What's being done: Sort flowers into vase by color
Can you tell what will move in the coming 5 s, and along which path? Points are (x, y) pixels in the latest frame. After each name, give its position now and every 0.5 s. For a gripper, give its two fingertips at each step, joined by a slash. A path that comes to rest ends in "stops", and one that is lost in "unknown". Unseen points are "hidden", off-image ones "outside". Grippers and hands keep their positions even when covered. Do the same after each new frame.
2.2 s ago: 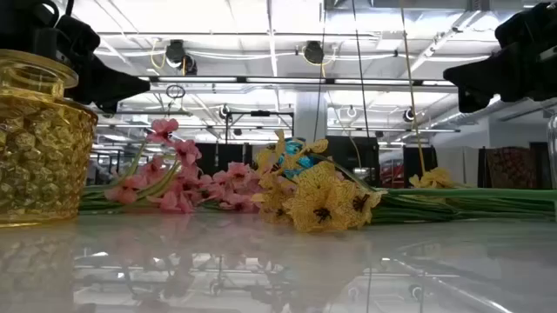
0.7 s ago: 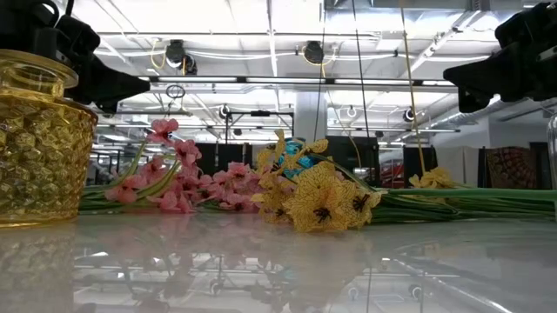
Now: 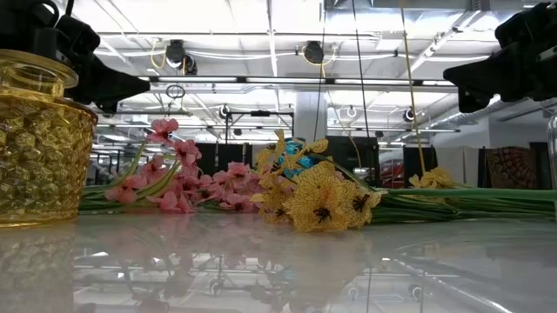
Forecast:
robot's left gripper: (149, 89)/(148, 88) (149, 89)/(148, 88) (149, 89)/(148, 88) (149, 89)/(148, 88) (149, 89)/(148, 88) (149, 89)/(149, 88) (150, 89)/(149, 88) (150, 28)/(149, 27) (191, 5)/(191, 5) (217, 63)/(217, 62) (224, 55)/(224, 54)
robot's right gripper: (444, 75)/(444, 75) (444, 75)/(444, 75) (444, 76)/(444, 76) (444, 75)/(444, 75) outside outside (397, 32)/(397, 32) (396, 68)/(396, 68) (383, 89)/(383, 89) (375, 120)/(375, 120) (377, 150)/(382, 152)

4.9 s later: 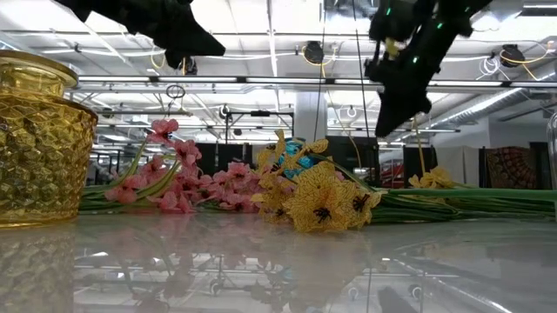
pink flower sprig: hidden hidden (376, 189) (375, 184) (369, 161) (363, 138) (352, 110) (331, 58) (315, 25) (302, 13) (298, 10)
yellow flower sprig: (437, 183) (437, 183) (437, 183) (436, 182) (429, 180) (422, 178) stops
robot's left gripper: (225, 53)/(225, 51) (221, 60)/(221, 59) (221, 61)/(221, 60) (221, 61)/(221, 60) (219, 63)/(219, 62) (219, 63)/(219, 62) (219, 63)/(219, 62) (220, 61)/(220, 60) (232, 30)/(232, 29) (255, 20)/(256, 4) (282, 21)/outside
robot's right gripper: (376, 138)/(380, 140) (370, 181)/(378, 180) (374, 202)/(383, 199) (377, 207)/(381, 206) (369, 196)/(370, 195) (360, 162)/(361, 162) (347, 110)/(348, 110) (319, 58)/(320, 59) outside outside outside

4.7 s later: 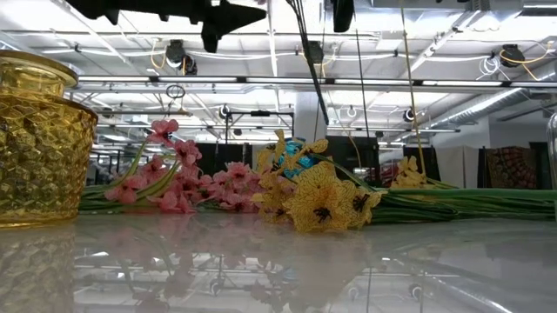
pink flower sprig: (298, 10) (298, 10) (298, 10) (294, 8) (285, 7) (276, 5) (274, 3) (271, 3) (269, 12) (271, 24) (275, 35)
robot's left gripper: (267, 13)/outside (295, 26)/outside (310, 21)/outside (311, 2)/outside outside outside outside outside (268, 5)/(269, 4) (278, 32)/(279, 31) (282, 47)/(283, 46)
robot's right gripper: outside outside outside outside outside outside/(324, 5) (335, 6)/(334, 25) (336, 9)/(334, 25) (337, 12)/(334, 24) (336, 28)/(337, 35) (338, 32)/(339, 39)

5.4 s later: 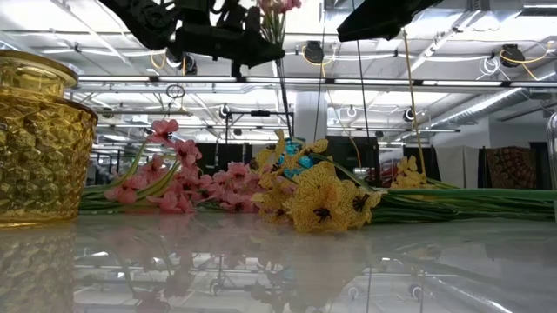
pink flower sprig: (278, 43) (281, 51) (283, 59) (291, 66) (303, 71) (315, 76) stops
robot's left gripper: (283, 54)/(283, 53) (290, 69)/(291, 68) (292, 77)/(294, 74) (290, 90)/(297, 81) (266, 106)/(275, 95) (241, 103)/(246, 89) (216, 138)/(213, 126) (210, 151)/(207, 152) (207, 175)/(205, 175) (206, 181)/(204, 181) (206, 183)/(206, 183)
robot's right gripper: (338, 32)/(339, 39) (338, 32)/(339, 39) (338, 33)/(339, 39) (338, 33)/(339, 40) (345, 44)/(345, 50) (345, 45)/(345, 51) (343, 54)/(343, 57) (342, 57)/(344, 59) (349, 66)/(350, 68) (339, 52)/(340, 53) (339, 52)/(339, 51)

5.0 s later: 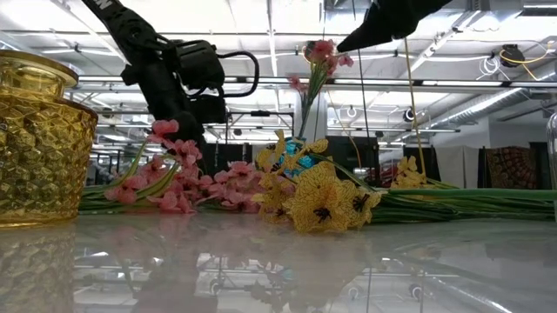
yellow flower sprig: hidden hidden hidden hidden hidden hidden (228, 176) (218, 86) (184, 18) (182, 10) (216, 13)
robot's left gripper: (205, 183)/(205, 183) (208, 156)/(208, 156) (211, 87)/(211, 87) (218, 129)/(219, 128) (223, 163)/(235, 160) (220, 194)/(234, 198) (230, 179)/(231, 179) (192, 109)/(193, 108) outside outside outside
robot's right gripper: (338, 50)/(338, 50) (354, 73)/(352, 72) (360, 79)/(361, 82) (375, 80)/(373, 85) (376, 81)/(374, 86) (374, 80)/(372, 84) (371, 76)/(370, 81) (359, 55)/(358, 66) outside outside outside

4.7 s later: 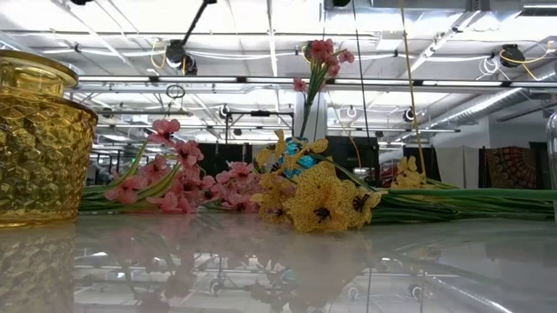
yellow flower sprig: (201, 10) (230, 16) (253, 16) hidden hidden hidden hidden hidden hidden hidden hidden
robot's left gripper: outside outside outside outside outside outside (263, 11)/outside (269, 27)/outside (274, 32)/outside stops

